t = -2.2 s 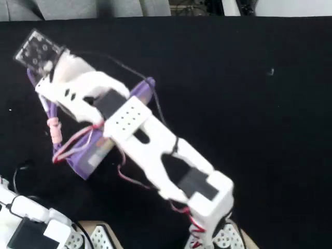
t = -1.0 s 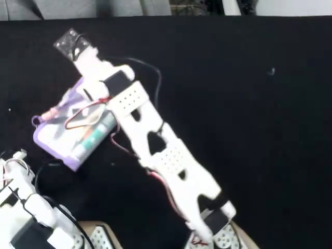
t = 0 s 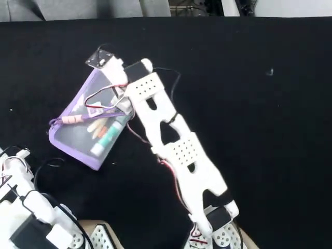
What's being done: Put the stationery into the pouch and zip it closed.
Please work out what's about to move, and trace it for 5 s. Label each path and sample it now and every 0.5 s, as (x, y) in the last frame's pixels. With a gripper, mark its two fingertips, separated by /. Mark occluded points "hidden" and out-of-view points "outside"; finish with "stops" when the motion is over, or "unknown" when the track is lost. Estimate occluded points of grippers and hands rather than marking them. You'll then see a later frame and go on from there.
purple mesh zipper pouch: (94, 116) (114, 117) (133, 118) (141, 115) (147, 114) (151, 112) (154, 109) (155, 109) (155, 109) (158, 109) (162, 110)
left gripper: (27, 171)/(23, 174) (42, 155)/(39, 161) (56, 140)/(55, 147) (89, 117)/(89, 127) (108, 110)/(110, 121) (116, 107)/(120, 119) (120, 101)/(124, 114) (132, 90)/(130, 110) (134, 99)/(133, 116) (142, 107)/(141, 122) (152, 112)/(148, 128)
right gripper: (126, 114)/(130, 110) (144, 110)/(148, 107) (162, 106)/(167, 104) (167, 96)/(171, 93) (168, 90)/(173, 88) (172, 84)/(177, 82) (179, 77)/(184, 76) (180, 77)/(185, 75) (180, 77)/(185, 75) (182, 76)/(186, 74) (183, 75)/(188, 74)

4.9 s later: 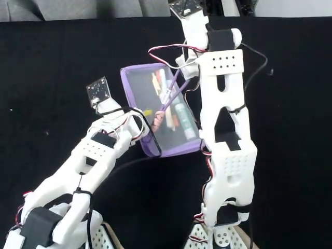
purple mesh zipper pouch: (161, 110) (163, 111) (165, 111) (168, 110) (172, 109) (172, 106) (153, 98) (130, 91) (114, 88) stops
left gripper: (151, 112)/(147, 127) (155, 115)/(151, 130) (158, 117)/(154, 131) (164, 119)/(160, 132) (175, 117)/(169, 130) (172, 108)/(169, 119) (151, 99)/(151, 105) (129, 92)/(129, 96) (114, 88)/(115, 93) (115, 88)/(116, 93) (117, 89)/(117, 93)
right gripper: (183, 75)/(188, 74) (183, 75)/(188, 74) (183, 74)/(188, 72) (184, 70)/(188, 68) (186, 62)/(190, 60) (188, 57)/(192, 55) (192, 59)/(197, 57) (199, 74)/(203, 71) (208, 98)/(211, 94) (221, 121)/(225, 116) (235, 143)/(239, 139)

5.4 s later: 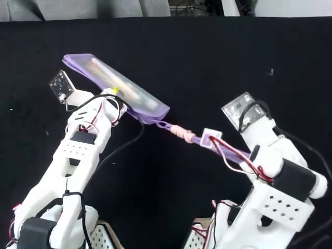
purple mesh zipper pouch: (116, 90) (123, 94) (112, 94) (122, 96) (129, 96) (125, 106) (118, 124) (123, 118) (131, 105) (130, 96) (129, 95)
left gripper: (118, 89)/(118, 93) (117, 88)/(118, 92) (105, 83)/(106, 88) (131, 87)/(128, 88) (157, 95)/(152, 94) (174, 105)/(170, 103) (162, 103)/(158, 101) (139, 96)/(135, 97) (140, 97)/(135, 103) (150, 101)/(146, 105) (163, 96)/(158, 109)
right gripper: (245, 161)/(250, 157) (252, 168)/(256, 164) (233, 159)/(238, 155) (222, 156)/(227, 152) (216, 154)/(220, 150) (214, 155)/(218, 151) (206, 148)/(210, 144) (193, 116)/(198, 111) (178, 72)/(183, 66) (166, 55)/(172, 48) (166, 53)/(172, 46)

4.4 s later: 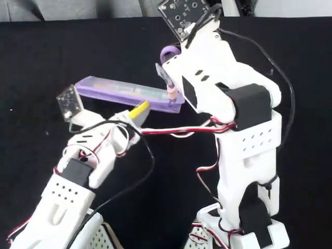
purple mesh zipper pouch: (130, 95) (129, 96) (129, 93) (130, 91) (131, 91) (122, 82) (113, 73) (105, 65) (99, 58) (91, 52) (81, 55)
left gripper: (148, 103)/(143, 104) (160, 96)/(156, 108) (175, 94)/(168, 111) (175, 90)/(169, 106) (176, 89)/(170, 102) (155, 82)/(151, 92) (133, 74)/(133, 81) (117, 66)/(119, 71) (109, 57)/(111, 62) (103, 50)/(104, 55) (104, 51)/(105, 56)
right gripper: (166, 55)/(172, 48) (166, 53)/(172, 46) (166, 53)/(172, 46) (166, 53)/(172, 46) (167, 53)/(172, 46) (175, 52)/(181, 45) (183, 50)/(189, 43) (193, 56)/(199, 50) (206, 76)/(212, 70) (216, 92)/(222, 87) (220, 94)/(225, 90)

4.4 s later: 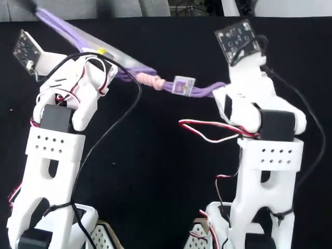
purple mesh zipper pouch: (93, 52) (83, 54) (73, 56) (66, 59) (75, 56) (84, 59) (80, 51) (86, 54) (79, 53) (71, 51) (86, 65)
left gripper: (103, 50)/(104, 54) (104, 51)/(105, 56) (105, 52)/(106, 57) (108, 53)/(109, 58) (112, 52)/(112, 57) (113, 54)/(113, 59) (96, 50)/(98, 55) (96, 51)/(97, 56) (96, 51)/(97, 56) (96, 52)/(97, 56) (99, 61)/(100, 65)
right gripper: (216, 91)/(222, 87) (219, 93)/(225, 89) (222, 95)/(228, 92) (230, 100)/(236, 97) (248, 108)/(254, 105) (249, 108)/(255, 106) (209, 102)/(214, 99) (187, 103)/(191, 99) (185, 105)/(190, 102) (190, 104)/(195, 100) (201, 102)/(206, 98)

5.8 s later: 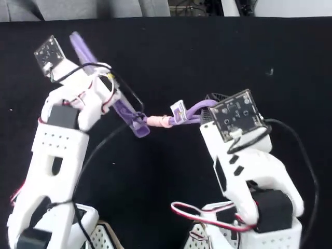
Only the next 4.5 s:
purple mesh zipper pouch: (108, 87) (153, 101) (143, 104) (134, 106) (127, 108) (131, 106) (135, 104) (136, 107) (131, 118) (136, 121)
left gripper: (112, 75)/(109, 78) (140, 82)/(137, 86) (110, 87)/(105, 90) (79, 92)/(74, 94) (60, 98)/(55, 100) (88, 110)/(85, 114) (116, 122)/(114, 128) (118, 128)/(118, 135) (81, 124)/(81, 131) (41, 134)/(42, 141)
right gripper: (202, 108)/(208, 98) (199, 108)/(204, 98) (179, 115)/(183, 103) (159, 121)/(161, 108) (142, 126)/(143, 112) (137, 125)/(137, 109) (131, 124)/(131, 107) (127, 124)/(126, 108) (123, 127)/(123, 112) (96, 127)/(95, 113)

